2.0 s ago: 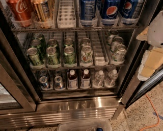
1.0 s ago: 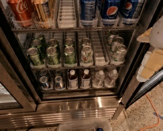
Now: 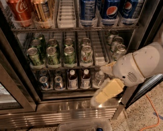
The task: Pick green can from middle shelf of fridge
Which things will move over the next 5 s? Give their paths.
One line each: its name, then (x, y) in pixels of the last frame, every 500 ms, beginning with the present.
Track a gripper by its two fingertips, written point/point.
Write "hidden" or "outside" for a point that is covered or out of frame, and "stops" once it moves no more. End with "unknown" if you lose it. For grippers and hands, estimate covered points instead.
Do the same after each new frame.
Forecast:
robot gripper with yellow fingers: (93, 104)/(101, 68) (70, 98)/(83, 64) (70, 97)/(86, 62) (59, 106)/(81, 71) (44, 111)/(69, 81) (38, 102)/(67, 75) (33, 92)/(65, 70) (30, 92)/(64, 70) (21, 89)/(61, 73) (9, 86)/(50, 70) (5, 82)/(46, 67)

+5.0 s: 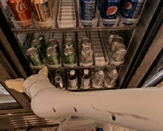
robot gripper with yellow fingers: (5, 82)/(46, 67) (13, 76)/(50, 64) (17, 72)/(53, 63) (18, 70)/(56, 63) (20, 68)/(58, 63) (18, 69)/(56, 64) (15, 70)/(53, 65) (15, 71)/(52, 67) (17, 73)/(48, 67) (20, 74)/(45, 67) (21, 73)/(43, 67)

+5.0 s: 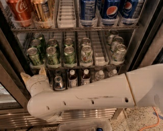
robot gripper with yellow fingers: (21, 73)/(43, 67) (23, 71)/(44, 65) (26, 69)/(46, 63) (25, 68)/(46, 61) (24, 67)/(47, 59) (25, 65)/(47, 58) (31, 62)/(46, 58) (31, 61)/(46, 57) (30, 60)/(45, 56) (28, 59)/(44, 56) (27, 59)/(44, 56)

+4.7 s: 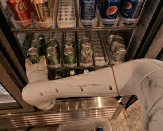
green soda can: (35, 57) (35, 57) (35, 57) (35, 57) (36, 57) (36, 55) (37, 52) (37, 49) (37, 47) (39, 46) (40, 44)
robot gripper with yellow fingers: (27, 59)/(44, 56) (27, 59)/(44, 56) (27, 59)/(44, 56) (28, 59)/(44, 56) (28, 58)/(44, 56) (28, 56)/(44, 54) (28, 53)/(45, 51) (28, 50)/(45, 49) (28, 49)/(46, 47) (28, 48)/(47, 46) (29, 45)/(49, 44)

